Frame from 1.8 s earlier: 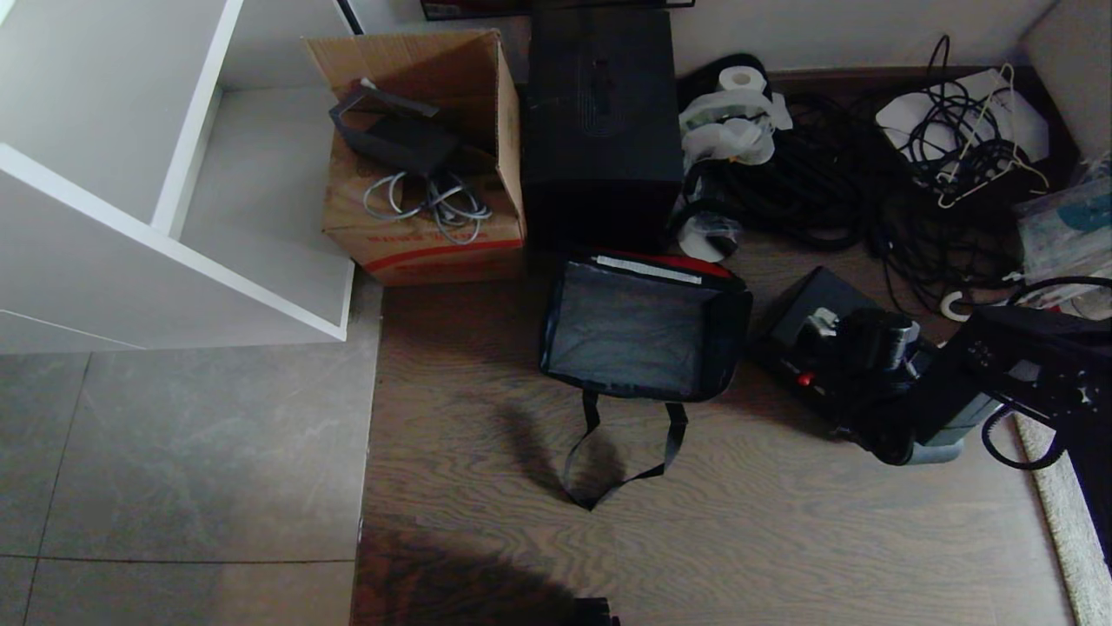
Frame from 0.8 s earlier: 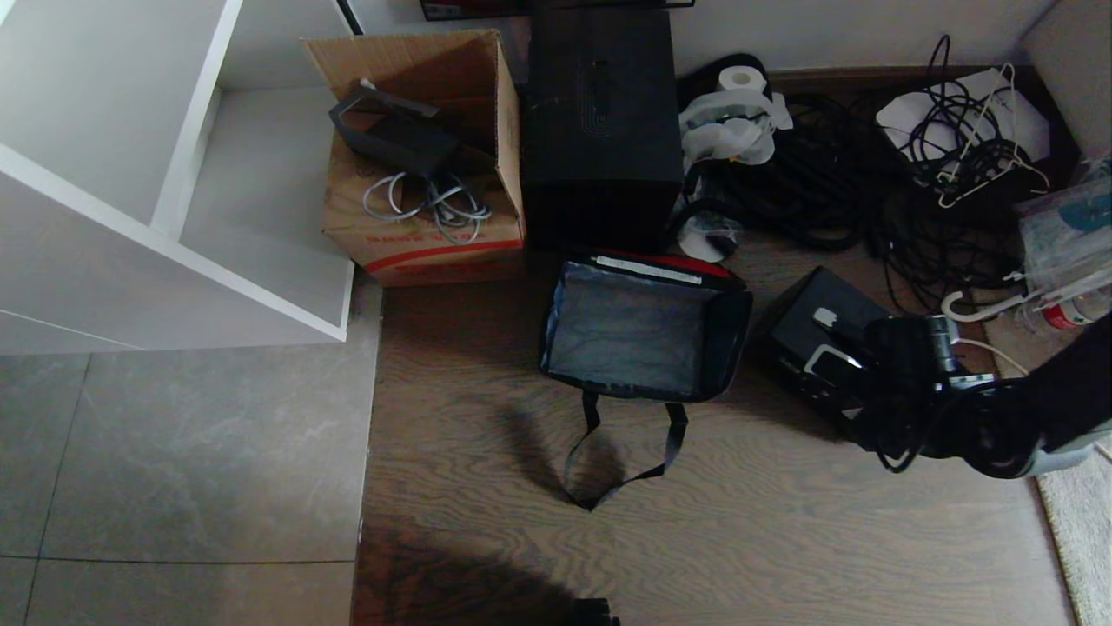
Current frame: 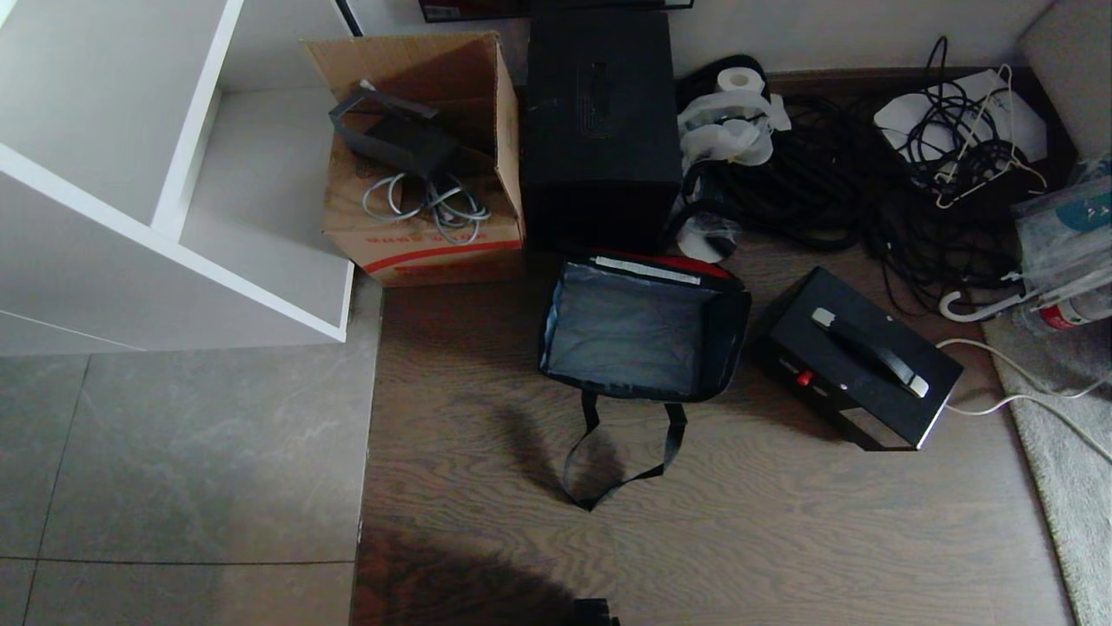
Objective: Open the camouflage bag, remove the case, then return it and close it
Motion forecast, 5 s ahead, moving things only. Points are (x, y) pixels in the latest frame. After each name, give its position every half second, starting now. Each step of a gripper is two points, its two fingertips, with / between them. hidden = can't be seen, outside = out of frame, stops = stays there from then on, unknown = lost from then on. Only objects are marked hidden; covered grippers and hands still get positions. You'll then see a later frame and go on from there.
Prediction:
robot's right gripper: outside outside outside outside outside outside (952, 398)/(954, 399) (822, 386)/(823, 387) (804, 372)/(835, 370) (849, 368)/(904, 337) (846, 356)/(905, 312)

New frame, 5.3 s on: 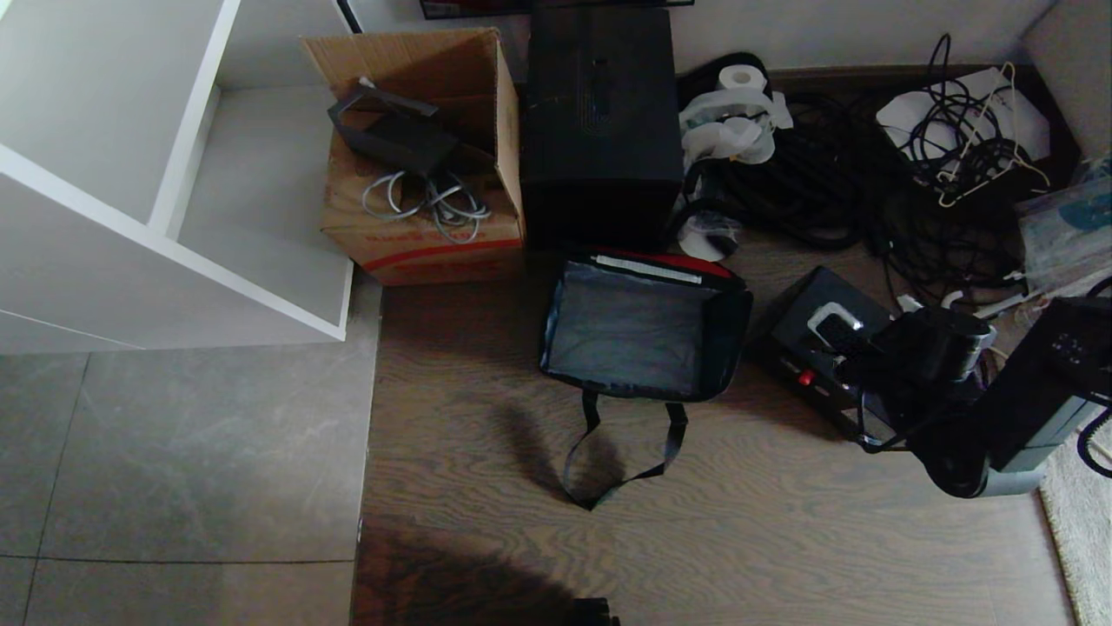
black case with handle: (864, 358) (864, 358) (864, 356) (865, 354) (865, 351) (865, 354) (865, 357) (866, 357) (879, 338) (905, 282) (864, 225)
robot's right gripper: (850, 344)/(907, 298) (856, 362)/(914, 318) (854, 350)/(913, 310) (858, 345)/(917, 308) (878, 328)/(936, 293) (881, 335)/(936, 300) (890, 344)/(913, 328) (897, 333)/(903, 329) (949, 269)/(957, 263) (997, 197)/(1008, 190) (945, 136)/(956, 127)

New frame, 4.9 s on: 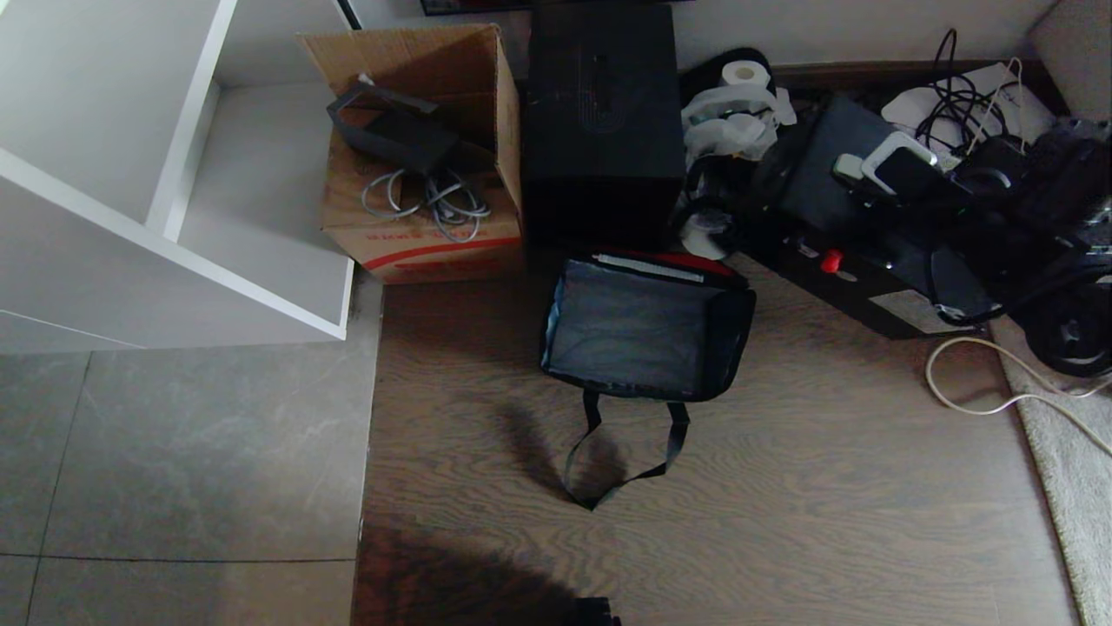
black case with handle: (872, 221) (800, 246) (729, 262) (677, 274) (662, 283) (650, 291) (655, 297) (664, 302) (665, 304) (663, 313) (657, 316)
robot's right gripper: (957, 138)/(968, 129) (840, 151)/(851, 141) (752, 179)/(762, 169) (688, 196)/(697, 185) (655, 204)/(664, 192) (626, 223)/(634, 210) (641, 233)/(649, 221) (651, 238)/(658, 226) (650, 240)/(657, 228) (646, 253)/(653, 241) (639, 260)/(645, 249)

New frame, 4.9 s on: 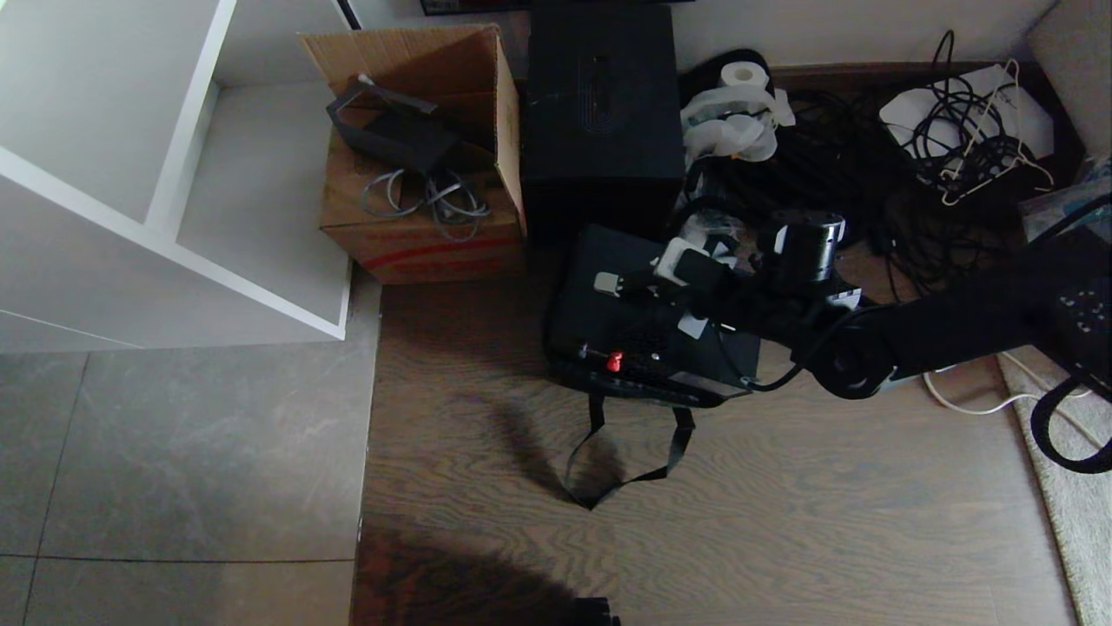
black case with handle: (657, 317) (662, 312) (668, 296) (680, 300) (683, 308) (678, 316) (672, 329) (667, 335) (663, 341) (658, 348) (648, 356)
robot's right gripper: (639, 259)/(645, 247) (642, 253)/(648, 241) (648, 233)/(655, 221) (656, 232)/(662, 220) (659, 247)/(665, 234) (656, 261)/(661, 249) (650, 280)/(654, 268) (648, 282)/(652, 270) (637, 294)/(641, 282) (631, 311)/(635, 299) (620, 315)/(624, 304)

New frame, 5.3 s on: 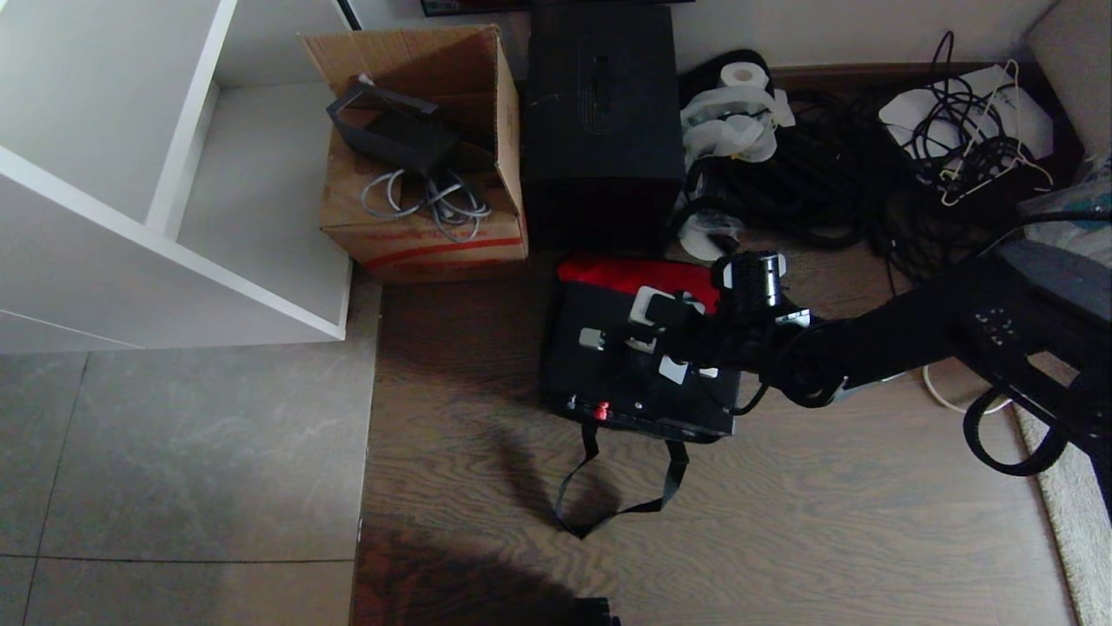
black case with handle: (641, 362) (639, 374) (636, 381) stops
robot's right gripper: (616, 322)/(620, 310) (613, 340)/(617, 329) (611, 349)/(616, 338) (606, 367)/(616, 343) (626, 414)/(641, 361) (670, 424)/(712, 375) (709, 401)/(758, 392) (759, 390)/(761, 390) (862, 438)/(864, 438) outside outside

